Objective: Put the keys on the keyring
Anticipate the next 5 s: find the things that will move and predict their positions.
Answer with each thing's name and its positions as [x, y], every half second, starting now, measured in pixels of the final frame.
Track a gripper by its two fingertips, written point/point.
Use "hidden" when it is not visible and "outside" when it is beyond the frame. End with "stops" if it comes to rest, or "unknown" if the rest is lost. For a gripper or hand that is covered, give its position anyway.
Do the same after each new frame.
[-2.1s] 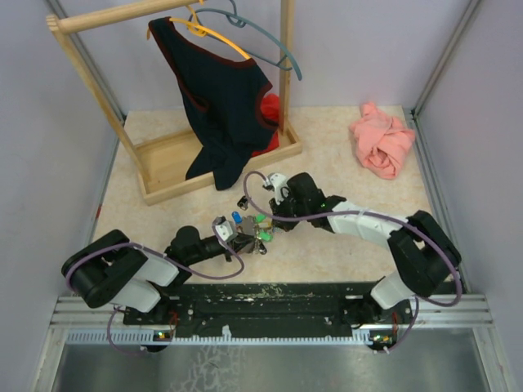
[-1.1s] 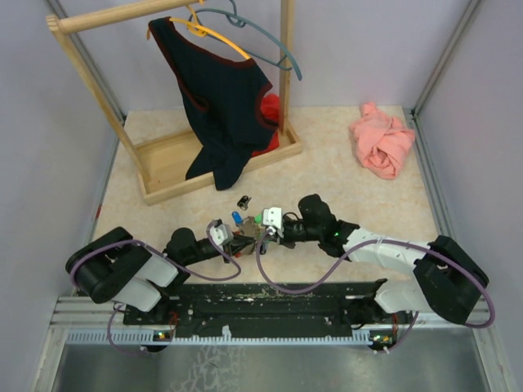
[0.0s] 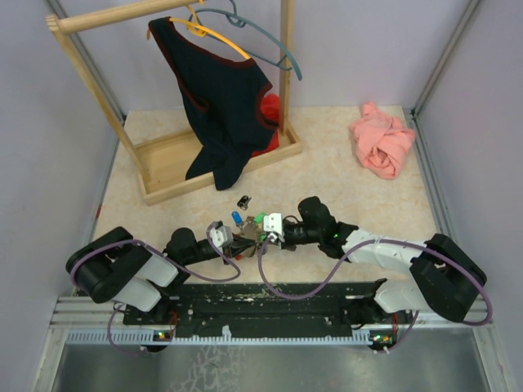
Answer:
key with blue tag: [263, 247] [263, 247] [263, 248] [263, 251] [263, 252] [264, 250] [280, 238] [280, 227] [280, 220] stops
robot's right gripper: [263, 242]/[263, 241] [263, 242]/[263, 241] [262, 242]/[262, 241] [262, 246]/[262, 245] [256, 241]/[256, 240] [260, 240]/[260, 240] [280, 229]/[280, 228] [280, 212]/[281, 211] [274, 205]/[277, 204] [271, 205]/[288, 197] [275, 190]/[301, 183]

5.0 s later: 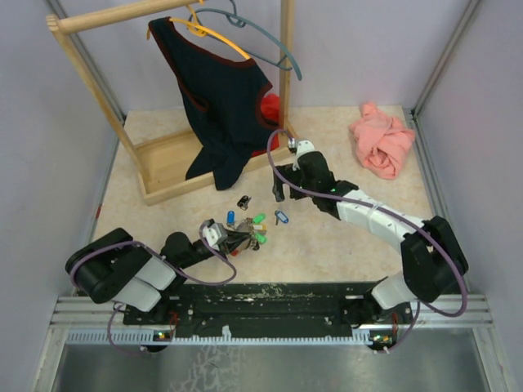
key with blue tag: [281, 217] [281, 217] [281, 217] [281, 217] [282, 219] [284, 223] [278, 222] [271, 233] [268, 238] [266, 243] [266, 245]
robot's left gripper: [251, 235]/[251, 235] [251, 234]/[251, 234] [251, 234]/[251, 234] [251, 234]/[251, 234] [251, 235]/[251, 235] [251, 234]/[251, 234] [253, 242]/[253, 242] [251, 243]/[251, 243] [252, 238]/[252, 238] [258, 240]/[258, 240] [258, 244]/[258, 244]
robot's right gripper: [275, 190]/[301, 183] [278, 199]/[291, 198] [276, 206]/[285, 206] [275, 209]/[280, 209] [278, 211]/[279, 211] [280, 211]/[281, 211] [278, 214]/[279, 213] [270, 222]/[270, 221] [267, 229]/[267, 228] [268, 238]/[268, 237] [266, 237]/[267, 236]

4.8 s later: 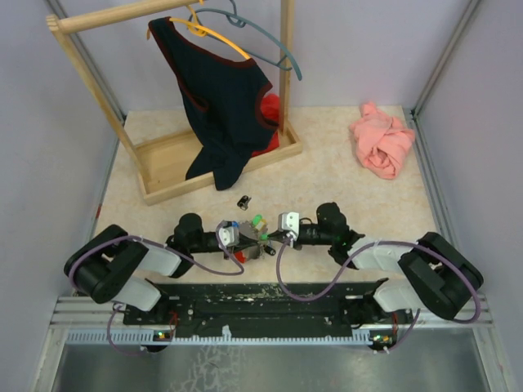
key with blue tag: [266, 245] [265, 246] [262, 245] [260, 247] [259, 248] [258, 250] stops
robot's right gripper: [267, 237]/[267, 236] [265, 239]/[265, 238] [264, 236]/[264, 235] [261, 238]/[261, 238] [258, 241]/[258, 240] stops

